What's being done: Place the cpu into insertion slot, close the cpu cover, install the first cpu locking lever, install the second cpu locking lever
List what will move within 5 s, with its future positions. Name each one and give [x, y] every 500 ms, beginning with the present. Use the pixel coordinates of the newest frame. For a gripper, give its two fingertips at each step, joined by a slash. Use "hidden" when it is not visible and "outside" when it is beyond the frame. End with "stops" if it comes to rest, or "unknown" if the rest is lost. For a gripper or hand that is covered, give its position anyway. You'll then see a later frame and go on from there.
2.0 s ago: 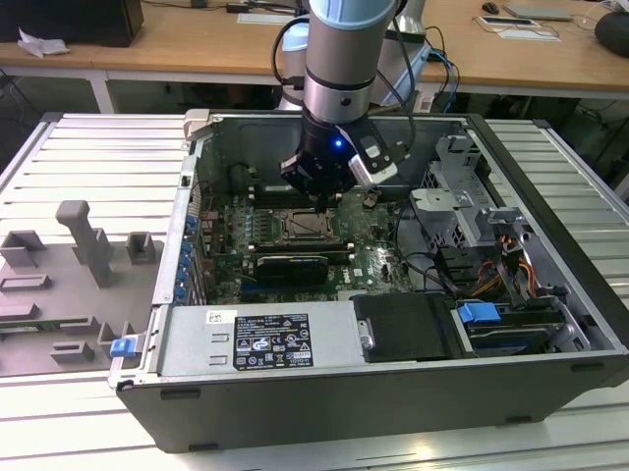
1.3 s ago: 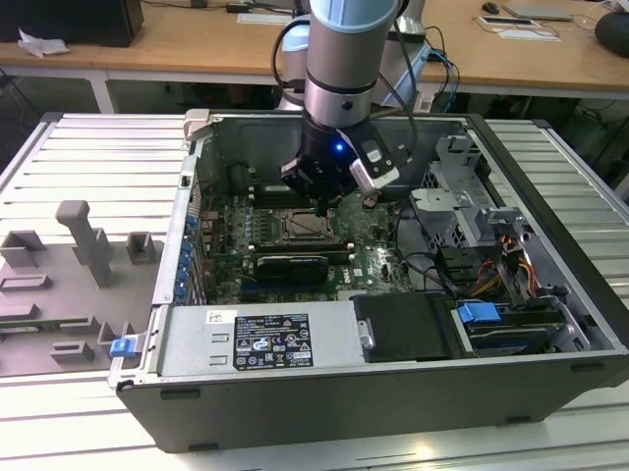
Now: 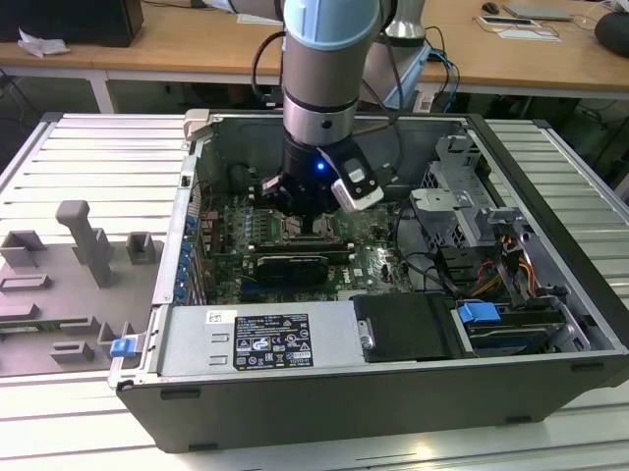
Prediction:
gripper: [305, 232]/[305, 232] [300, 236]/[300, 236] [297, 240]/[297, 240] [288, 241]/[287, 241] [284, 240]/[283, 240] [283, 243]/[282, 243] [282, 242]/[282, 242] [279, 241]/[279, 241] [279, 237]/[279, 237] [279, 233]/[279, 233] [279, 224]/[279, 224]

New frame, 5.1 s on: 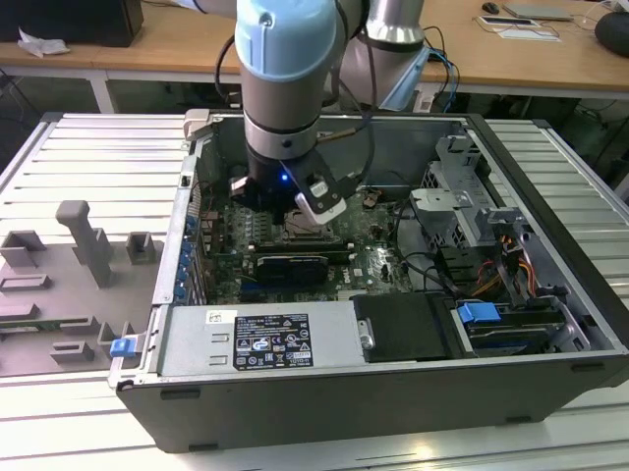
metal cpu locking lever: [306, 229] [306, 229] [306, 229] [306, 229] [306, 231] [304, 236] [304, 239] stops
gripper: [279, 222]/[279, 222] [296, 221]/[295, 221] [307, 221]/[307, 221] [308, 228]/[308, 228] [299, 230]/[298, 230] [292, 237]/[292, 237] [290, 242]/[290, 242] [285, 244]/[285, 244] [282, 244]/[282, 244] stops

